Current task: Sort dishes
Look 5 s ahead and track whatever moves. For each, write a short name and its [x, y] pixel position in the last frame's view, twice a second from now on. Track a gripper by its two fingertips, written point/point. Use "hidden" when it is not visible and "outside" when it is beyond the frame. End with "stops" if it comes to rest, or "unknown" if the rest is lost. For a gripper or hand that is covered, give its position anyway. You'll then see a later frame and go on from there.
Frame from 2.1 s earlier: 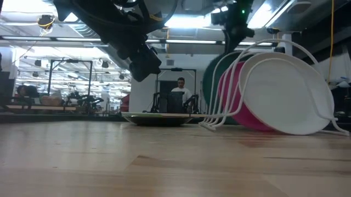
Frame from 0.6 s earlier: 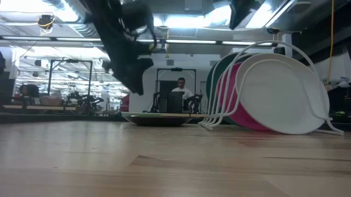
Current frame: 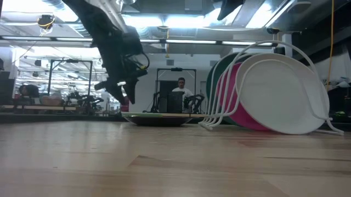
red plate with white flowers: [157, 120] [162, 120] [166, 120] [171, 120] [156, 120] [145, 118] [145, 113] [144, 107] [145, 106] [148, 100] [151, 92]
robot's left gripper: [125, 105]/[133, 104] [127, 123]/[135, 121] [134, 124]/[137, 123] [142, 121]/[142, 121] [128, 122]/[129, 121] [127, 113]/[127, 113] [131, 104]/[131, 104] [133, 89]/[133, 88] [133, 87]/[133, 87] [137, 77]/[137, 77] [138, 61]/[138, 61]
robot's right gripper: [219, 20]/[218, 20] [215, 17]/[213, 18] [216, 26]/[213, 27] [209, 40]/[207, 40] [189, 54]/[187, 54] [185, 47]/[183, 48] [184, 42]/[182, 44] [183, 53]/[182, 56] [175, 72]/[173, 76] [174, 74]/[174, 80] [167, 67]/[166, 75]

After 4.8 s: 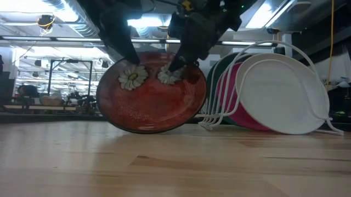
red plate with white flowers: [152, 92] [151, 90] [151, 84] [159, 60] [183, 42] [213, 33] [225, 46] [238, 59] [241, 85] [241, 91] [243, 91]
robot's left gripper: [137, 64]/[137, 64] [139, 58]/[139, 58] [137, 55]/[137, 55] [133, 21]/[132, 18] [111, 8]/[111, 2] [107, 37]/[108, 33] [112, 35]/[113, 31] stops
robot's right gripper: [169, 73]/[169, 79] [166, 72]/[166, 74] [164, 71]/[164, 72] [162, 46]/[162, 47] [184, 17]/[183, 17] [216, 15]/[215, 15] [218, 24]/[217, 24] [234, 42]/[233, 42] [235, 74]/[235, 74] [238, 80]/[236, 79] [240, 74]/[237, 73]

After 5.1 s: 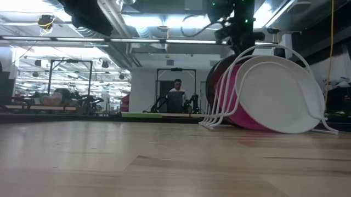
robot's left gripper: [111, 35]/[113, 31] [111, 11]/[111, 6] [97, 27]/[96, 22] [90, 44]/[89, 38] [88, 46]/[89, 41] stops
robot's right gripper: [241, 70]/[238, 69] [243, 36]/[241, 36] outside [257, 5]/[255, 7] [275, 23]/[273, 24] [305, 20]/[295, 23] [319, 29]/[305, 30] [323, 52]/[309, 51] stops

